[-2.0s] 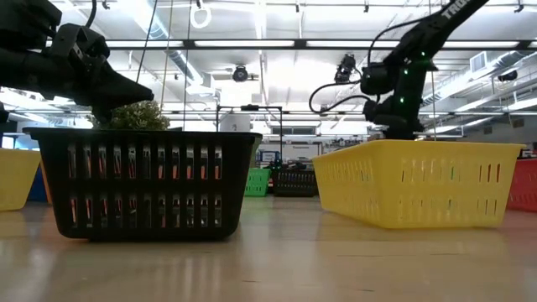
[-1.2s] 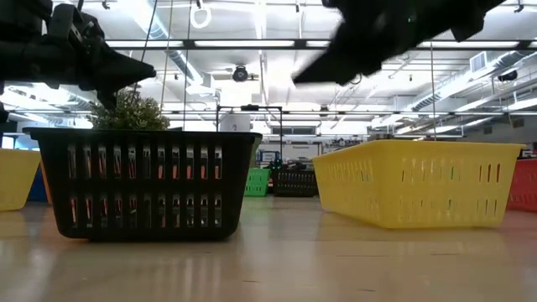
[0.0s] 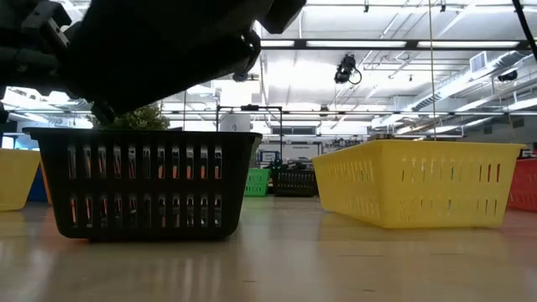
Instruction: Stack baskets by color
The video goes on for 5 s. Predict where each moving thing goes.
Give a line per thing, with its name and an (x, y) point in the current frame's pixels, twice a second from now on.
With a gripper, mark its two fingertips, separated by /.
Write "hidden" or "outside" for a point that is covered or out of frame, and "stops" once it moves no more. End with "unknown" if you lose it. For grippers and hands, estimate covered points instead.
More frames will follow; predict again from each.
black plastic basket: (144, 184) (153, 183) (260, 133) (296, 141) (300, 150) (300, 155) (298, 162) (297, 170) (296, 177) stops
robot's left gripper: (144, 82)/(142, 79) (143, 85)/(142, 83) (142, 89)/(141, 88) (144, 87)/(143, 85) (149, 67)/(148, 65) (149, 68)/(148, 66) (149, 68)/(148, 66) (150, 69)/(149, 67) (152, 71)/(151, 70) (152, 62)/(151, 61) (159, 43)/(158, 42)
robot's right gripper: (99, 82)/(124, 103) (152, 142)/(160, 142) (275, 101)/(275, 101) (297, 131)/(297, 130) (300, 135)/(300, 134) (300, 150)/(299, 149) (300, 151)/(300, 148) (293, 136)/(294, 134) (294, 144)/(295, 144) (268, 113)/(268, 113) (279, 112)/(279, 112)

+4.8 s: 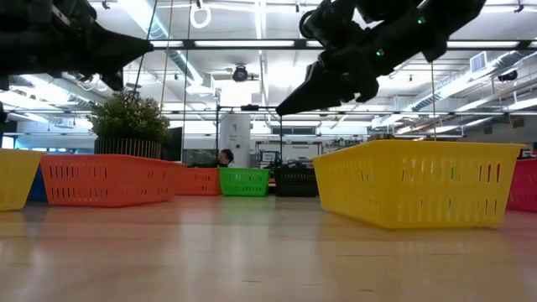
orange plastic basket: (112, 180) (112, 180) (112, 180) (112, 180) (113, 179) (129, 167) (184, 138) (205, 143) (202, 160) (200, 166) (199, 170)
robot's left gripper: (150, 46)/(150, 45) (166, 63)/(166, 62) (93, 108)/(78, 103) (109, 145)/(91, 153) (96, 171)/(81, 179) (132, 153)/(131, 153) (205, 116)/(205, 116) (208, 145)/(207, 145) (206, 162)/(206, 162) (201, 155)/(198, 157) (204, 158)/(204, 159)
robot's right gripper: (277, 113)/(277, 113) (288, 117)/(288, 117) (289, 111)/(289, 111) (285, 116)/(285, 116) (285, 117)/(285, 117) (307, 136)/(306, 135) (325, 151)/(325, 150) (345, 157)/(345, 156) (346, 152)/(346, 152) stops

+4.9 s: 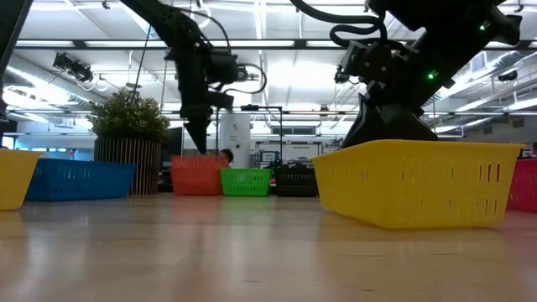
red plastic basket: (532, 185) (532, 185) (532, 185) (532, 185) (532, 185) (532, 185) (532, 185) (527, 179) (462, 148) (383, 122) hidden
robot's left gripper: (204, 153)/(203, 153) (210, 138)/(210, 138) (178, 75)/(178, 74) (160, 37)/(160, 37) (170, 85)/(170, 85) (185, 105)/(185, 105) (178, 123)/(178, 123) (182, 124)/(182, 124) (187, 119)/(187, 119) (188, 118)/(188, 118) (192, 114)/(192, 114)
robot's right gripper: (344, 152)/(344, 151) (343, 151)/(343, 151) (311, 129)/(311, 128) (315, 87)/(315, 86) (412, 90)/(411, 91) (523, 88)/(512, 97) outside outside (426, 106)/(425, 106) (378, 141)/(378, 141) (388, 164)/(387, 164)

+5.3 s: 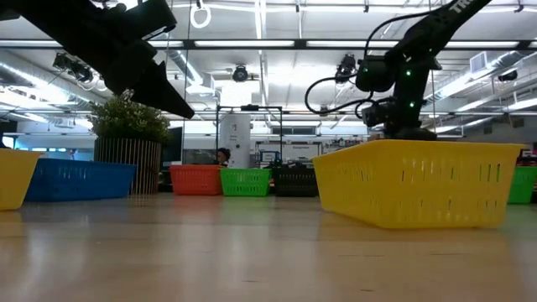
yellow plastic basket: (415, 183) (415, 183) (415, 183) (415, 183) (415, 183) (415, 183) (415, 183) (399, 183) (390, 183) (383, 174) (366, 151)
robot's left gripper: (192, 114)/(192, 114) (192, 114)/(192, 114) (192, 114)/(192, 114) (193, 114)/(193, 114) (193, 113)/(193, 114) (193, 113)/(193, 113) (194, 111)/(194, 112) (196, 111)/(196, 112) (197, 112)/(198, 112) (197, 112)/(198, 112) (180, 100)/(180, 100)
robot's right gripper: (394, 165)/(392, 164) (389, 151)/(387, 149) (378, 172)/(378, 172) (379, 141)/(379, 141) (368, 97)/(368, 97) (417, 25)/(387, 49) (529, 111)/(455, 128) (495, 142)/(436, 146) (456, 123)/(407, 126) (426, 159)/(397, 155) (399, 147)/(397, 147)

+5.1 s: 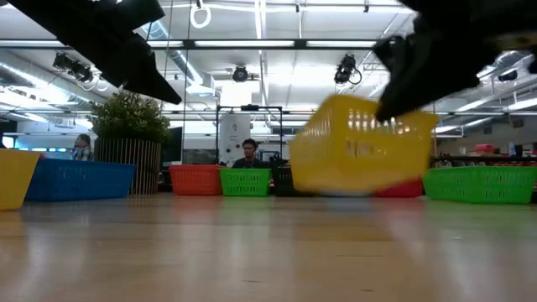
black plastic basket: (296, 181) (296, 181) (296, 181) (295, 181) (290, 181) (288, 181) (288, 181) (288, 181) (287, 181) (284, 181) (281, 181)
orange plastic basket: (196, 179) (196, 179) (196, 179) (195, 179) (191, 179) (188, 179) (188, 179) (188, 179) (187, 179) stops
red plastic basket: (396, 180) (396, 180) (396, 180) (395, 180) (391, 180) (388, 180) (388, 180) (388, 180) (387, 180) (384, 180) (381, 180)
yellow plastic basket: (362, 146) (398, 105) (411, 128) (443, 158) (443, 172) (442, 176) (443, 180) (443, 180) (441, 181) (437, 182) (433, 182)
orange plastic basket: (197, 181) (197, 181) (197, 181) (196, 181) (191, 181) (188, 181) (188, 181) (188, 181) (187, 181) stops
green plastic basket: (246, 182) (246, 182) (246, 182) (245, 182) (239, 182) (237, 182) (237, 182) (237, 182) (235, 182) (233, 182) (230, 182)
black plastic basket: (296, 183) (296, 183) (296, 183) (295, 183) (290, 183) (288, 183) (288, 183) (288, 183) (287, 183) (284, 183) (281, 183)
blue plastic basket: (347, 183) (347, 183) (347, 183) (346, 183) (342, 183) (339, 183) (339, 183) (339, 183) (338, 183) (335, 183) (332, 183)
red plastic basket: (396, 184) (396, 184) (396, 184) (395, 184) (391, 184) (388, 184) (388, 184) (388, 184) (387, 184) (384, 184) (381, 184)
robot's left gripper: (179, 100)/(180, 100) (180, 100)/(180, 100) (180, 98)/(180, 99) (183, 96)/(183, 96) (183, 96)/(183, 96) (184, 94)/(184, 95) (184, 94)/(185, 94) (186, 93)/(186, 93) stops
robot's right gripper: (381, 121)/(379, 121) (394, 97)/(394, 96) (413, 127)/(413, 126) (444, 155)/(443, 155) (434, 174)/(434, 174) (438, 174)/(434, 172) (418, 153)/(417, 151) (417, 175)/(417, 175) (415, 179)/(415, 179) (397, 183)/(397, 183) (410, 165)/(410, 165)

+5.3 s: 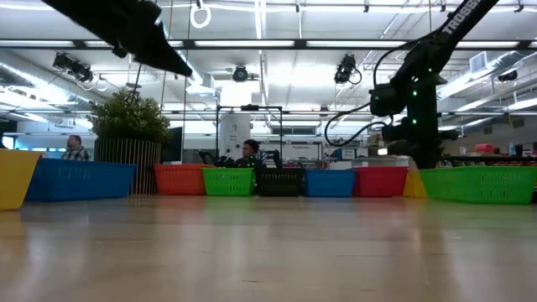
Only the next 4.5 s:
yellow plastic basket: (8, 180) (8, 180) (8, 180) (8, 180) (6, 180) (85, 83) (263, 128) (321, 167) (323, 180) (333, 183)
robot's left gripper: (190, 73)/(190, 73) (187, 69)/(187, 69) (135, 65)/(135, 65) outside outside outside (263, 115)/(263, 114) (307, 161)/(306, 161) (246, 110)/(244, 106) (209, 138)/(211, 132)
robot's right gripper: (427, 179)/(427, 179) (412, 164)/(412, 164) (339, 125)/(340, 125) (315, 103)/(315, 103) (325, 96)/(325, 96) (359, 62)/(359, 62) (410, 47)/(410, 47) (427, 99)/(427, 99) (330, 115)/(329, 117) (316, 177)/(316, 173)

